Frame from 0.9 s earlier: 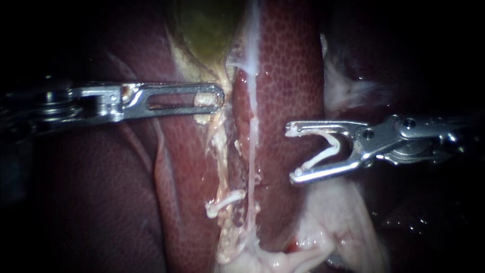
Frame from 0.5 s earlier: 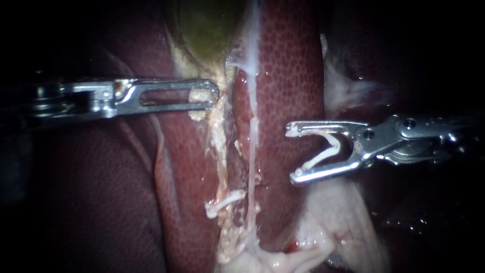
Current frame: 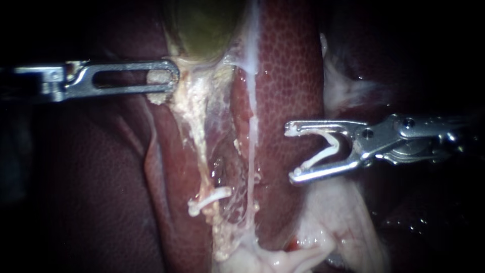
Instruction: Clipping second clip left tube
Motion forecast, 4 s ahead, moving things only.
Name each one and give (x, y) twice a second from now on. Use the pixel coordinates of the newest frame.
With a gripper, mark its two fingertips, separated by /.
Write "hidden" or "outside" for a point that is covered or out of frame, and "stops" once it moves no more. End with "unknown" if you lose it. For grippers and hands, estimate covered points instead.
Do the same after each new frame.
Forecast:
white surgical clip: (316, 149) (299, 155) (255, 167) (228, 177) (215, 191) (207, 202) (201, 204) (196, 205) (195, 204)
white surgical clip: (209, 200) (207, 201) (206, 202) (204, 201) (201, 202) (199, 203) stops
right gripper: (286, 125)/(290, 180) (269, 131)/(273, 185) (230, 142)/(230, 196) (206, 153)/(204, 204) (192, 169)/(192, 219) (182, 182)/(186, 231) (175, 187)/(181, 232) (171, 196)/(173, 220) (169, 200)/(171, 212)

